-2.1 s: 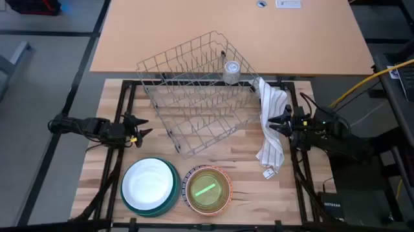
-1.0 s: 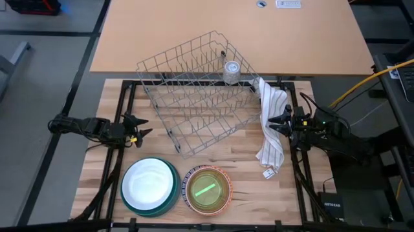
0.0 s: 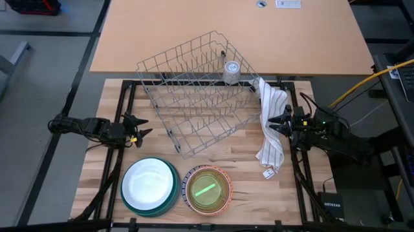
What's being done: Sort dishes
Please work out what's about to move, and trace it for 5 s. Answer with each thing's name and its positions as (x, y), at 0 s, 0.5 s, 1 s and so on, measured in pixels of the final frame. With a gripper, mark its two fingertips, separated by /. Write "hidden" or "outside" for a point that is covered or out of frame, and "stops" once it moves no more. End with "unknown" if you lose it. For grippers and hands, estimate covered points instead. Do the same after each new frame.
robot's right gripper: (268, 126)/(268, 121) (269, 125)/(268, 119) (268, 123)/(268, 118) (263, 123)/(261, 118) (245, 145)/(241, 140) (225, 168)/(224, 162) (220, 179)/(223, 175) (220, 186)/(225, 182) (221, 186)/(225, 183) (219, 187)/(224, 184) (221, 186)/(221, 186)

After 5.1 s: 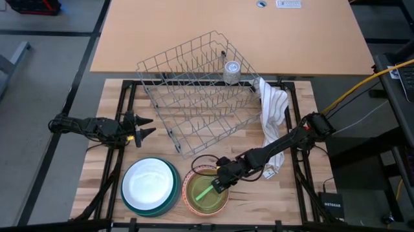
translucent green plate: (206, 193) (206, 194) (202, 182) (197, 156) (197, 144) (199, 136) (198, 137) (197, 139) (196, 141) (196, 142) (196, 145)
robot's left gripper: (154, 121)/(156, 129) (154, 125)/(152, 135) (156, 135)/(152, 148) (166, 149)/(163, 160) (177, 144)/(176, 152) (179, 141)/(179, 146) (186, 142)/(185, 147) (185, 146)/(185, 147) (185, 149)/(185, 149) (185, 149)/(185, 149) (183, 152)/(183, 152)
robot's right gripper: (220, 186)/(221, 186) (221, 185)/(221, 184) (215, 170)/(215, 170) (211, 144)/(211, 144) (212, 131)/(212, 131) (217, 130)/(217, 130) (215, 133)/(215, 133) (214, 135)/(214, 135) (211, 133)/(211, 133) (208, 133)/(211, 133) (209, 119)/(211, 118)

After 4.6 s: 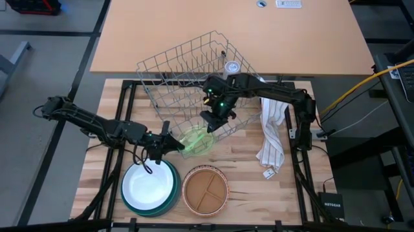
translucent green plate: (196, 142) (196, 146) (192, 128) (188, 110) (186, 112) (183, 113) (183, 118) (181, 117) (183, 119) (185, 121) (187, 121)
robot's left gripper: (185, 148)/(185, 149) (184, 152)/(183, 152) (183, 130)/(183, 130) (177, 111)/(177, 111) (176, 113)/(176, 113) (174, 107)/(174, 107) (179, 112)/(179, 112) (176, 112)/(176, 112) (177, 113)/(177, 113) (181, 114)/(182, 114) (181, 115)/(183, 113)
robot's right gripper: (208, 132)/(211, 132) (209, 116)/(211, 114) (211, 83)/(213, 80) (227, 55)/(229, 51) (241, 51)/(244, 47) (241, 64)/(243, 61) (236, 65)/(238, 62) stops

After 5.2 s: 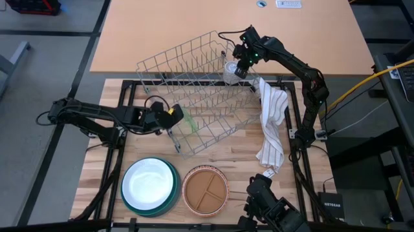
robot's left gripper: (181, 119)/(184, 117) (178, 116)/(181, 117) (190, 144)/(190, 148) (186, 183)/(184, 188) (185, 193)/(182, 196) (189, 193)/(185, 198) (190, 193)/(185, 198) (188, 196)/(182, 200) stops
robot's right gripper: (237, 67)/(239, 64) (240, 70)/(241, 67) (235, 80)/(236, 77) (223, 97)/(225, 94) (216, 124)/(217, 120) (227, 152)/(227, 147) (226, 174)/(227, 169) (219, 195)/(220, 190) (224, 187)/(225, 183) stops

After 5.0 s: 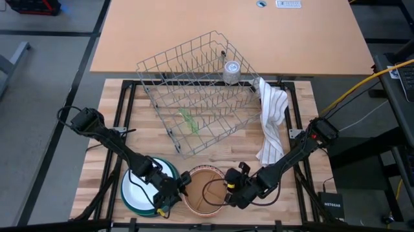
brown divided plate: (206, 191) (204, 191) (204, 191) (204, 191) (202, 192) (204, 184) (208, 185) (208, 159) (208, 132) (207, 111) (203, 110)
robot's left gripper: (188, 196)/(183, 200) (188, 196)/(183, 200) (189, 194)/(184, 198) (190, 196)/(186, 198) (186, 198)/(185, 199) (188, 197)/(188, 198) (196, 203)/(196, 203) (212, 190)/(212, 190) (216, 138)/(216, 138) (212, 116)/(212, 116) (212, 111)/(212, 111)
robot's right gripper: (224, 184)/(226, 180) (222, 187)/(224, 183) (222, 187)/(223, 183) (221, 187)/(223, 183) (218, 188)/(219, 184) (217, 184)/(219, 179) (221, 177)/(222, 172) (236, 151)/(237, 145) (261, 108)/(265, 102) (255, 93)/(258, 88) (244, 101)/(245, 96)

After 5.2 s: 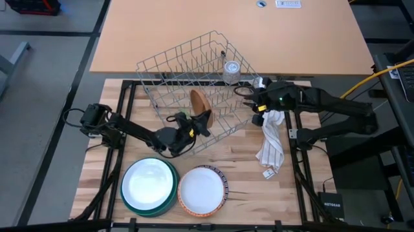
brown divided plate: (202, 109) (201, 108) (201, 109) (201, 110) (201, 112) (201, 114) (201, 115) (202, 118) (202, 119) (203, 121) (204, 124)
robot's left gripper: (210, 110)/(210, 110) (211, 109)/(211, 109) (211, 112)/(211, 112) (211, 116)/(212, 116) (211, 116)/(212, 116) (211, 117)/(212, 117) (213, 119)/(213, 119) (212, 119)/(212, 119) (212, 120)/(212, 120) stops
robot's right gripper: (243, 103)/(244, 98) (241, 110)/(242, 106) (240, 116)/(241, 111) (236, 130)/(235, 126) (222, 126)/(222, 122) (217, 129)/(216, 125) (217, 129)/(216, 125) (216, 130)/(216, 126) (217, 130)/(216, 126) (217, 130)/(216, 126) (216, 135)/(215, 131)

